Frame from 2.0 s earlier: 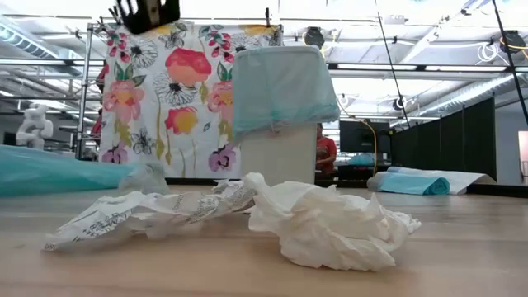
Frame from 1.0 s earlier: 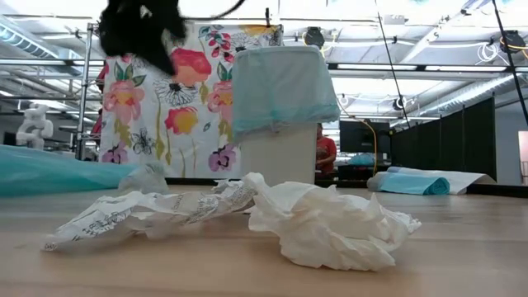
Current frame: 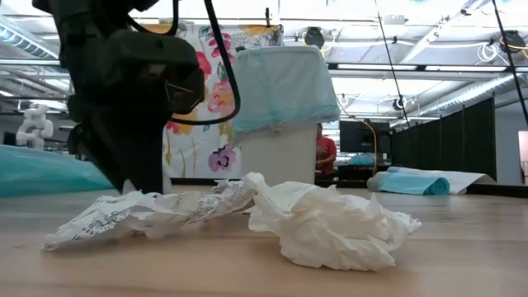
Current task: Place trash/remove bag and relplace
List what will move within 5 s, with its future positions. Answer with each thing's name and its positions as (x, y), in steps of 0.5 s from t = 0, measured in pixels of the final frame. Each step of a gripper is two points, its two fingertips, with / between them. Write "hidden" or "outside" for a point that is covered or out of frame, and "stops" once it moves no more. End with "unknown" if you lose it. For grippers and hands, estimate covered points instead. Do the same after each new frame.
crumpled clear plastic wrapper: (147, 184) (190, 102) (240, 0) hidden (269, 43) hidden hidden hidden hidden hidden hidden
crumpled printed paper: (153, 213) (153, 213) (153, 213) (153, 213) (153, 213) (153, 213) (153, 213) (153, 213) (153, 213) (153, 213) (167, 207)
robot's left gripper: (143, 207)/(154, 202) (194, 117)/(197, 113) (243, 2)/outside (250, 18)/(250, 15) (270, 43)/(272, 38) (273, 48)/(280, 35) (245, 13)/outside (215, 23)/outside (144, 61)/(157, 15) (126, 68)/(144, 17) (118, 63)/(138, 9)
robot's right gripper: outside outside (333, 44)/(333, 44) (222, 117)/(222, 117) (292, 117)/(292, 117) (337, 113)/(337, 113) (352, 101)/(352, 101) (364, 95)/(364, 95) (345, 73)/(342, 77) (319, 94)/(284, 115) (252, 200)/(234, 188)

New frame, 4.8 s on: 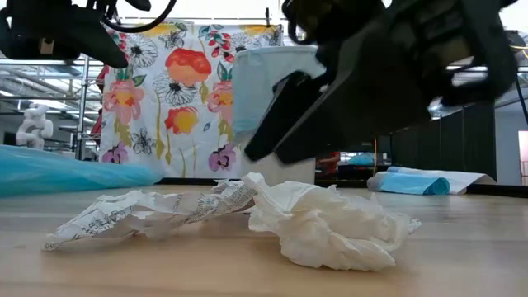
crumpled printed paper: (153, 213) (190, 199) (229, 37) hidden (266, 31) hidden hidden hidden hidden hidden hidden
robot's left gripper: (123, 65)/(143, 12) (116, 65)/(136, 11) (147, 81)/(157, 55) (171, 56)/(171, 47) (160, 58)/(159, 53) (151, 55)/(149, 49) (147, 54)/(145, 47) (147, 54)/(145, 48) (147, 55)/(145, 48) (146, 55)/(145, 49) (153, 68)/(152, 63)
robot's right gripper: (276, 160)/(249, 158) (254, 207)/(252, 205) (259, 56)/(259, 56) outside (282, 27)/(283, 27) (287, 34)/(298, 43) (272, 7)/(279, 23) (298, 130)/(312, 141) (285, 193)/(302, 201) (263, 129)/(263, 129) outside

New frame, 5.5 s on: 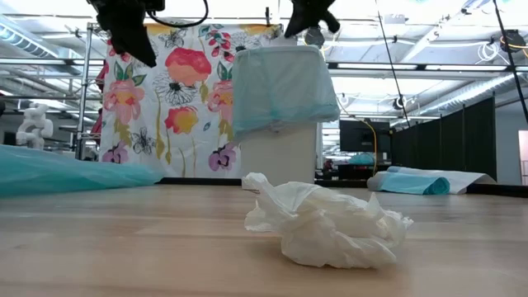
robot's left gripper: (153, 67)/(152, 61) (158, 61)/(160, 53) (206, 68)/(203, 59) (257, 118)/(262, 103) (243, 174)/(258, 158) (260, 215)/(280, 198) (350, 155)/(350, 155) (327, 51)/(327, 51) (276, 1)/(276, 1) (260, 24)/(262, 21) (250, 38)/(261, 24)
robot's right gripper: (286, 35)/(287, 36) (297, 22)/(304, 28) outside outside (479, 29)/(475, 40) (478, 21)/(474, 34) (471, 15)/(468, 30) (463, 18)/(461, 31) (425, 70)/(428, 79) (381, 94)/(387, 98) (351, 90)/(356, 96)

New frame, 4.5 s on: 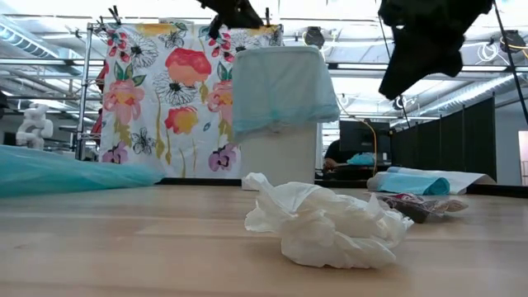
dark and clear snack wrapper: (417, 207) (417, 207) (417, 207) (417, 207) (406, 203) (350, 139) (274, 0) (285, 12) hidden hidden hidden
robot's left gripper: (260, 24)/(262, 21) (250, 38)/(261, 24) (221, 20)/(233, 5) (185, 52)/(200, 32) (167, 46)/(185, 20) (160, 53)/(177, 31) (157, 73)/(166, 69) (160, 91)/(166, 93) (170, 98)/(175, 99) (177, 103)/(181, 97) (206, 74)/(210, 54)
robot's right gripper: (381, 94)/(387, 98) (351, 90)/(356, 96) (407, 128)/(406, 137) (444, 157)/(418, 159) (442, 231)/(386, 210) (376, 207)/(374, 206) (265, 6)/(265, 6) (280, 24)/(281, 24) (271, 40)/(281, 46) outside/(298, 9) (347, 14)/(352, 28)

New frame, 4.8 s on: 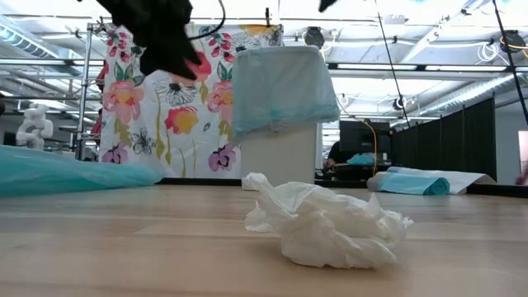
crumpled white tissue: (328, 224) (334, 227) (341, 231) (340, 225) (323, 183) (288, 54) hidden hidden hidden hidden hidden
robot's left gripper: (194, 81)/(199, 67) (221, 78)/(225, 48) (295, 138)/(317, 117) (299, 239)/(325, 240) (313, 130)/(314, 130) (287, 5)/(287, 5) (259, 19)/(259, 19) (256, 26)/(259, 23) (242, 39)/(245, 31) (201, 82)/(205, 74) (200, 115)/(205, 105)
robot's right gripper: outside/(319, 11) (406, 44)/(407, 60) (496, 25)/(486, 56) (526, 4)/(513, 42) (473, 14)/(470, 44) (413, 40)/(423, 61) (322, 76)/(336, 88) (300, 97)/(315, 105) (345, 89)/(361, 94) (378, 134)/(391, 141) (368, 136)/(368, 136)

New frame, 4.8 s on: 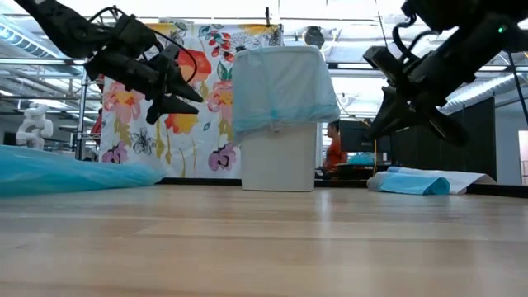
white trash bin: (278, 119) (279, 119) (279, 119) (280, 119) (267, 107) (257, 97) (254, 93) stops
translucent blue bin liner: (282, 89) (282, 89) (282, 89) (281, 89) (266, 70) (260, 54) (266, 50) (276, 51) stops
robot's left gripper: (198, 110)/(202, 99) (196, 123)/(203, 114) (228, 124)/(228, 124) (248, 109)/(248, 109) (244, 105)/(244, 105) (201, 72)/(201, 72) (180, 72)/(180, 72) (172, 52)/(172, 52) (171, 51)/(171, 51) stops
robot's right gripper: (366, 138)/(366, 139) (357, 122)/(357, 122) (345, 116)/(345, 116) (326, 104)/(326, 104) (307, 98)/(307, 98) (314, 83)/(314, 83) (335, 87)/(335, 87) (369, 74)/(369, 74) (370, 79)/(375, 91) (350, 92)/(358, 106) (352, 93)/(352, 93)

